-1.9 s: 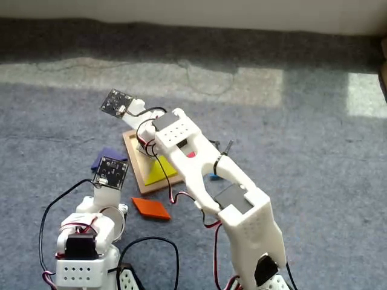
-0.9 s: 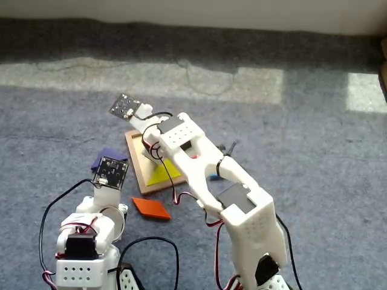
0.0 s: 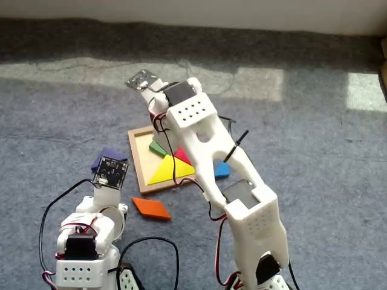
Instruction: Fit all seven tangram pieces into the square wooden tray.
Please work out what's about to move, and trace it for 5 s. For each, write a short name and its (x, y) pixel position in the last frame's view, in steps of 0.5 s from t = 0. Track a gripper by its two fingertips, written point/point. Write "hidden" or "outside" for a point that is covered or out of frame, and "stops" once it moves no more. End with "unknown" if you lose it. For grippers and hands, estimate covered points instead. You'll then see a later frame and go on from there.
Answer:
blue small triangle: (220, 172) (220, 172) (221, 173) (223, 175) (225, 178) (226, 182) (222, 199) stops
right gripper: (167, 145)/(183, 134) (199, 149)/(213, 141) (215, 167)/(229, 161) (217, 170)/(230, 164) (219, 173)/(231, 169) (220, 176)/(232, 172) (213, 172)/(226, 166) (217, 185)/(233, 181) (216, 195)/(236, 192) (213, 207)/(236, 204) (212, 206)/(234, 203)

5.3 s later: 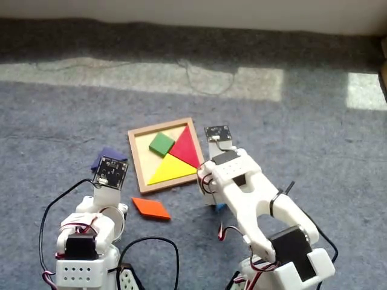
blue small triangle: (222, 201) (222, 200) (218, 197) hidden hidden hidden (183, 156) (182, 155) (180, 154) hidden hidden
right gripper: (211, 204)/(232, 201) (214, 203)/(228, 200) (211, 198)/(226, 195) (210, 190)/(224, 187) (194, 176)/(208, 171) (179, 162)/(194, 156) (175, 153)/(191, 147) (187, 155)/(201, 149) (192, 165)/(201, 161) (184, 161)/(192, 157) (177, 157)/(184, 153)

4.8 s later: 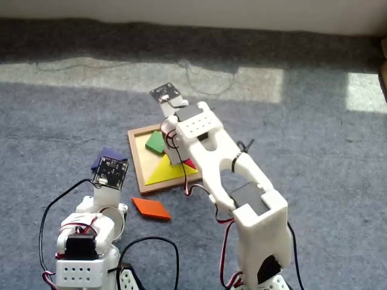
right gripper: (180, 158)/(187, 155) (174, 154)/(181, 150) (174, 147)/(181, 144) (174, 138)/(181, 135) (171, 134)/(179, 131) (178, 135)/(186, 132) (192, 127)/(199, 124) (197, 140)/(205, 137) (182, 151)/(189, 147) (175, 145)/(182, 141) (172, 135)/(179, 133)

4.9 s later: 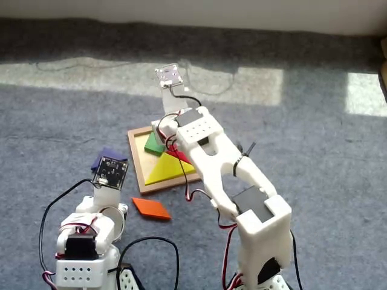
right gripper: (171, 137)/(178, 134) (176, 131)/(183, 129) (173, 138)/(180, 137) (172, 135)/(180, 133) (173, 130)/(181, 128) (173, 132)/(180, 131) (173, 130)/(180, 128) (173, 127)/(180, 125) (177, 129)/(184, 127) (182, 132)/(188, 130) (187, 134)/(193, 132)

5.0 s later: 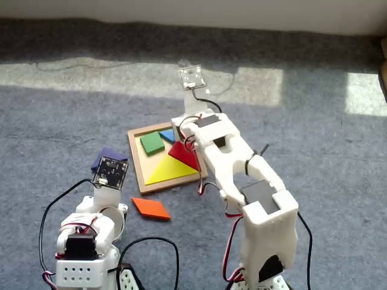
green square: (152, 143) (153, 143) (155, 143) (162, 142) stops
right gripper: (187, 134)/(193, 132) (171, 146)/(177, 143) (162, 153)/(167, 151) (180, 147)/(185, 145) (193, 140)/(199, 138) (208, 140)/(213, 138) (221, 158)/(225, 157) (230, 159)/(234, 158) (236, 181)/(240, 179) (237, 201)/(241, 200) (237, 205)/(241, 204)

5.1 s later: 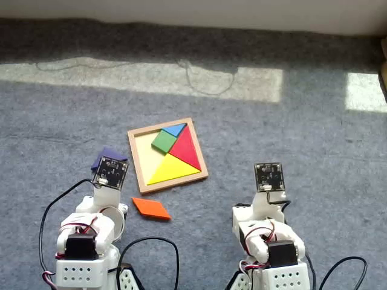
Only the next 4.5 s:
left gripper: (104, 209)/(109, 210) (106, 208)/(110, 209) (97, 198)/(101, 199) (85, 180)/(90, 182) (88, 179)/(99, 181) (95, 182)/(114, 185) (99, 179)/(124, 181) (99, 172)/(125, 173) (104, 171)/(127, 173) (109, 168)/(126, 169)

